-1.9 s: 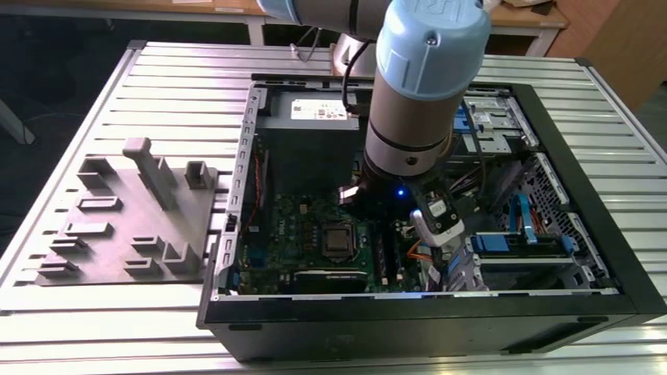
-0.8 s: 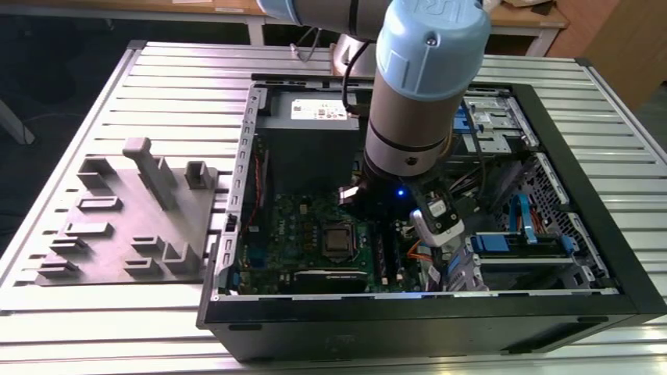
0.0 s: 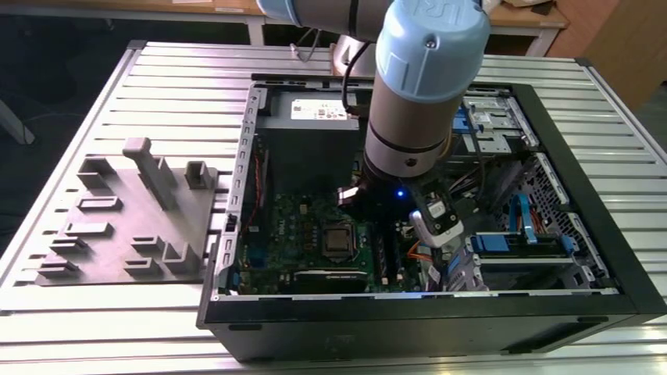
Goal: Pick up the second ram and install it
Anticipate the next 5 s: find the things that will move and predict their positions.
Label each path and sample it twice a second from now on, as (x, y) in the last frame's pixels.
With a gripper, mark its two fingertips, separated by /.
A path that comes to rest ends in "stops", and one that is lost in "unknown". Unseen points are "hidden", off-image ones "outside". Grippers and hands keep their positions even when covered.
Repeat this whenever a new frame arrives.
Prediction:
gripper: (383, 228)/(379, 228) (383, 227)/(379, 227) (384, 223)/(380, 223) (386, 218)/(382, 218) (386, 218)/(382, 218) (386, 218)/(382, 218) (384, 217)/(384, 217) stops

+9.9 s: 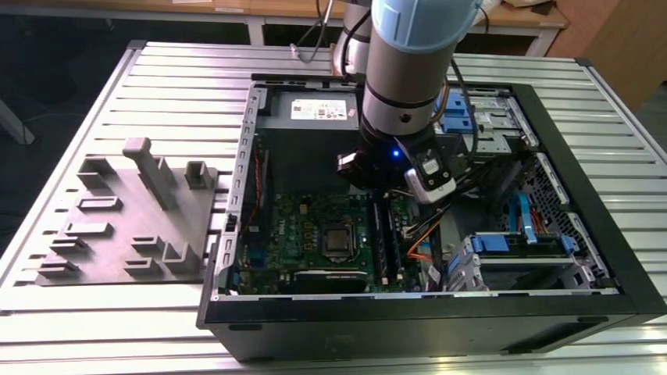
gripper: (378, 198)/(378, 198) (378, 198)/(378, 198) (378, 199)/(378, 199) (378, 200)/(378, 200) (378, 200)/(378, 200) (379, 195)/(379, 195) (380, 192)/(380, 192) (380, 194)/(380, 194) (381, 202)/(381, 202) (383, 211)/(383, 211) (384, 223)/(384, 223)

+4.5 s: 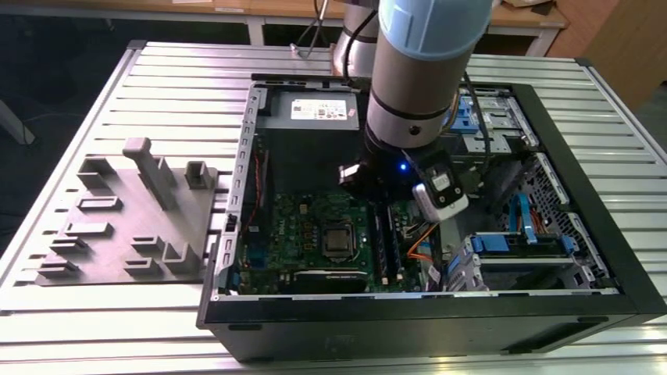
gripper: (383, 211)/(383, 211) (384, 223)/(384, 223) (386, 234)/(386, 234) (387, 240)/(387, 240) (387, 244)/(387, 244) (386, 247)/(386, 247) stops

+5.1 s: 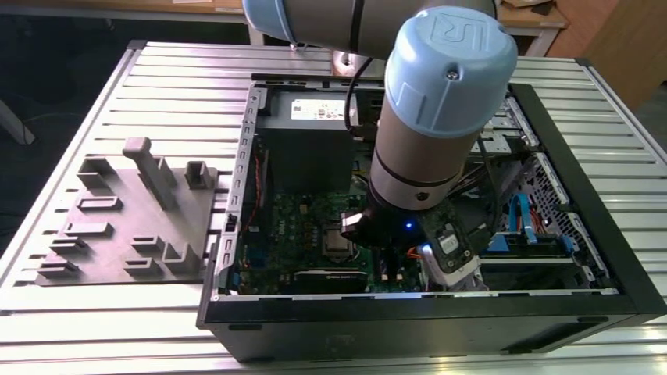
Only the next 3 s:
gripper: (385, 252)/(385, 252) (385, 252)/(385, 252) (386, 249)/(386, 249) (388, 244)/(388, 244) (387, 241)/(387, 241) (386, 231)/(386, 231) (385, 224)/(385, 224)

